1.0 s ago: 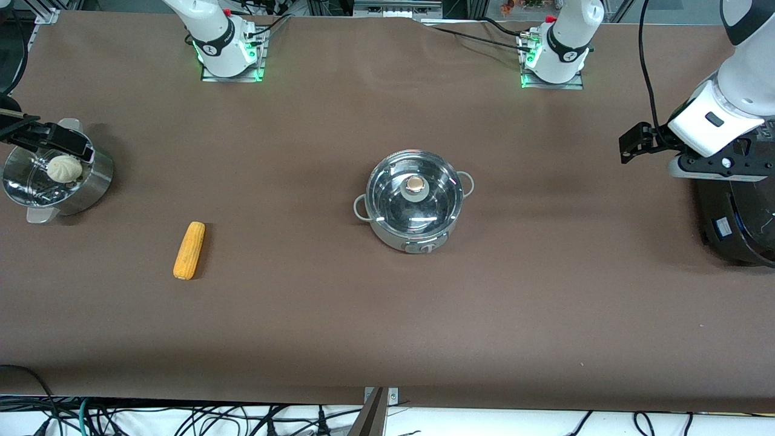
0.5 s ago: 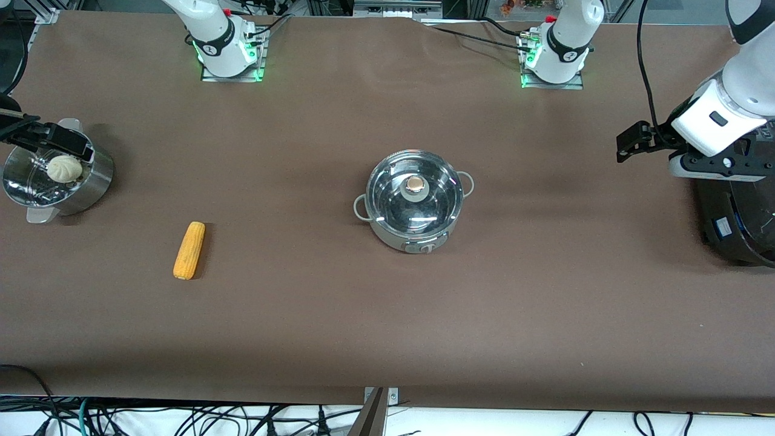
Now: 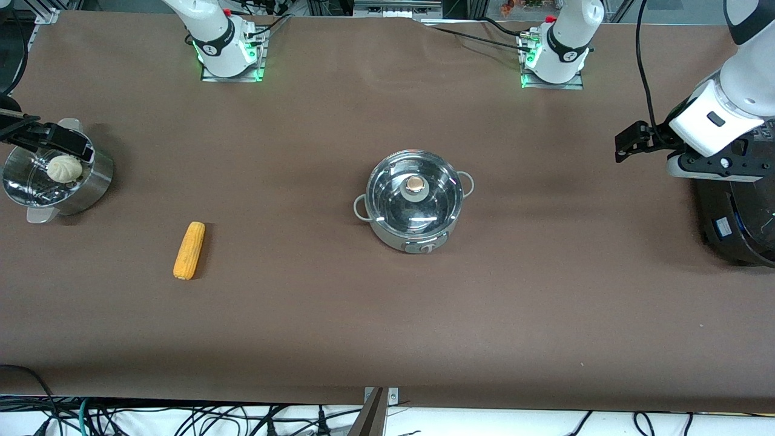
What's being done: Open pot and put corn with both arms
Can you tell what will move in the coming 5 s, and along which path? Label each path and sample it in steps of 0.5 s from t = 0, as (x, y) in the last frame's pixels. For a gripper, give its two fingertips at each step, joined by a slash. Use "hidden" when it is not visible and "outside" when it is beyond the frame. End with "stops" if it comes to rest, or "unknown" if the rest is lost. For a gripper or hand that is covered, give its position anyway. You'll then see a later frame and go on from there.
yellow corn cob: (189, 249) (189, 249) (189, 249) (189, 249) (189, 249) (186, 248) (182, 241) (196, 222) (304, 195) (401, 197) (412, 205)
glass pot lid with knob: (414, 193) (414, 193) (414, 193) (414, 193) (414, 193) (414, 193) (420, 193) (456, 195) (550, 205) (558, 226) (551, 226)
robot's left gripper: (619, 157)/(667, 161) (615, 157)/(664, 161) (578, 160)/(624, 167) (451, 166)/(493, 165) (407, 191)/(444, 192) (397, 189)/(433, 190) (404, 186)/(425, 187) (444, 182)/(465, 181) (549, 201)/(570, 200) (553, 224)/(571, 224) (568, 222)/(603, 229)
robot's right gripper: (39, 147)/(87, 156) (39, 147)/(87, 156) (41, 149)/(89, 158) (109, 219)/(149, 224) (158, 252)/(189, 258) (172, 247)/(198, 251) (179, 244)/(193, 246) (183, 225)/(195, 226) (304, 201)/(317, 200) (395, 196)/(407, 195) (401, 209)/(412, 208)

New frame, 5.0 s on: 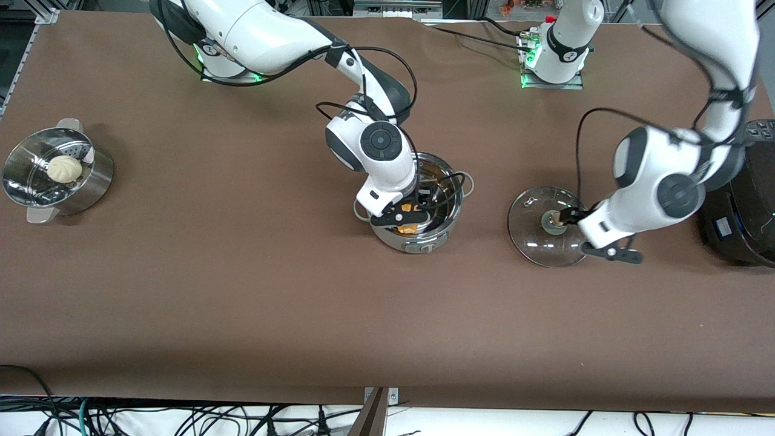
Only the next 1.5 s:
robot's left gripper: (566, 222)/(599, 228) (625, 172)/(676, 177) (631, 165)/(678, 164) (628, 163)/(675, 163)
robot's right gripper: (401, 208)/(412, 208) (396, 204)/(422, 202) (332, 204)/(372, 205) (142, 234)/(186, 243)

